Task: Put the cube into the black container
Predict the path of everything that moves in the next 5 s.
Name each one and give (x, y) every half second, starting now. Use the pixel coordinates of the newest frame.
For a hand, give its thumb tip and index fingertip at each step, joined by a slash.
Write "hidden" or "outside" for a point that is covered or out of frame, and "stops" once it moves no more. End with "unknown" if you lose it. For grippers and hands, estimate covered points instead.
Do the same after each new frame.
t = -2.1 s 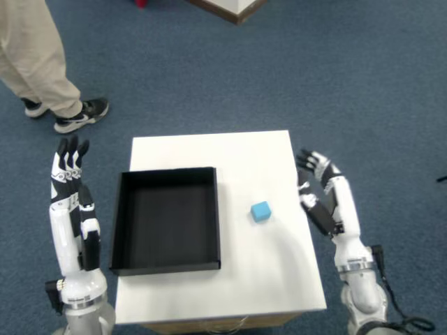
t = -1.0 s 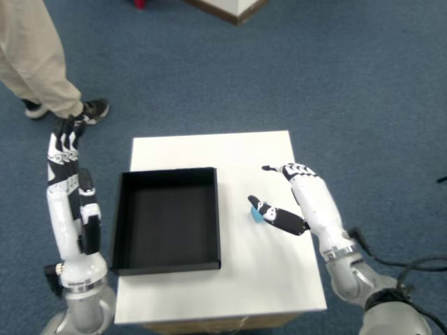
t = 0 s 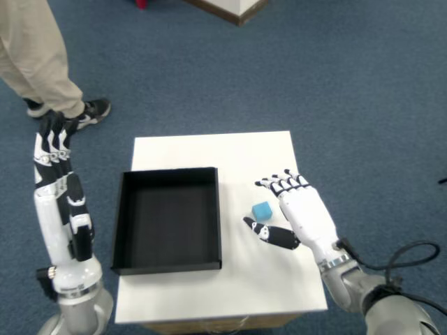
hand on the left: (73, 175)/(46, 118) (73, 178)/(47, 122) (73, 181)/(46, 124) (73, 179)/(45, 119) (75, 175)/(46, 113) (78, 174)/(47, 109) (81, 180)/(48, 112) (80, 185)/(46, 116) (80, 185)/(48, 118) (83, 184)/(50, 119) (88, 185)/(55, 120)
hand on the right: (244, 218)/(256, 184) (253, 215)/(261, 184) (260, 218)/(268, 188) (262, 222)/(270, 194) (261, 226)/(268, 198) (254, 224)/(261, 195) (251, 221)/(259, 192) (254, 227)/(262, 199) (257, 229)/(265, 202) (260, 229)/(267, 208) (259, 228)/(267, 211)

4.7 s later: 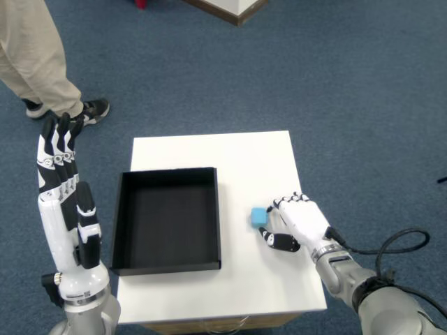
blue cube: (259, 217) (257, 218) (256, 219) (256, 219) (256, 218) (256, 218) (258, 219) (261, 220) (261, 220) (258, 218) (246, 198)
hand on the left: (83, 184)/(50, 119) (91, 186)/(58, 120) (93, 186)/(61, 119) (94, 185)/(61, 119) (94, 184)/(60, 117) (94, 184)/(61, 116) (96, 185)/(62, 118) (97, 187)/(64, 120) (96, 187)/(65, 121) (96, 188)/(64, 121) (84, 183)/(53, 118)
hand on the right: (261, 228)/(267, 211) (258, 228)/(266, 211) (254, 227)/(262, 210) (251, 227)/(259, 207) (251, 226)/(259, 208) (251, 225)/(261, 209) (254, 226)/(264, 210) (257, 228)/(266, 211) (258, 229)/(264, 211) (256, 228)/(261, 208) (245, 209)/(248, 187)

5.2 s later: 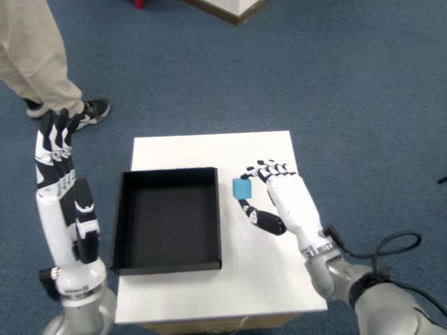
blue cube: (242, 188) (230, 179) (214, 177) (198, 175) (174, 183) (161, 189) (168, 198) (168, 202) (139, 231) (132, 241) (132, 241)
hand on the left: (81, 180)/(48, 115) (82, 175)/(49, 111) (82, 173)/(50, 109) (83, 172)/(51, 107) (87, 174)/(55, 109) (96, 184)/(64, 117) (107, 188)/(76, 121) (116, 186)/(87, 123) (114, 185)/(83, 121) (106, 188)/(72, 121) (81, 193)/(48, 126)
hand on the right: (241, 200)/(242, 177) (230, 193)/(231, 167) (214, 192)/(214, 164) (199, 191)/(197, 161) (176, 199)/(171, 169) (165, 202)/(157, 175) (172, 210)/(163, 186) (172, 213)/(166, 188) (162, 221)/(168, 195) (162, 218)/(169, 187) (181, 194)/(187, 162)

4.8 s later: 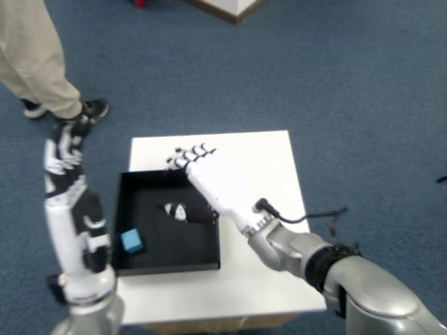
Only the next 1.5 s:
hand on the left: (92, 193)/(59, 126) (66, 192)/(31, 126) (47, 190)/(10, 127) (50, 186)/(15, 130)
hand on the right: (159, 206)/(168, 172) (216, 176)/(215, 148) (268, 153)/(260, 129) (293, 156)/(287, 129)

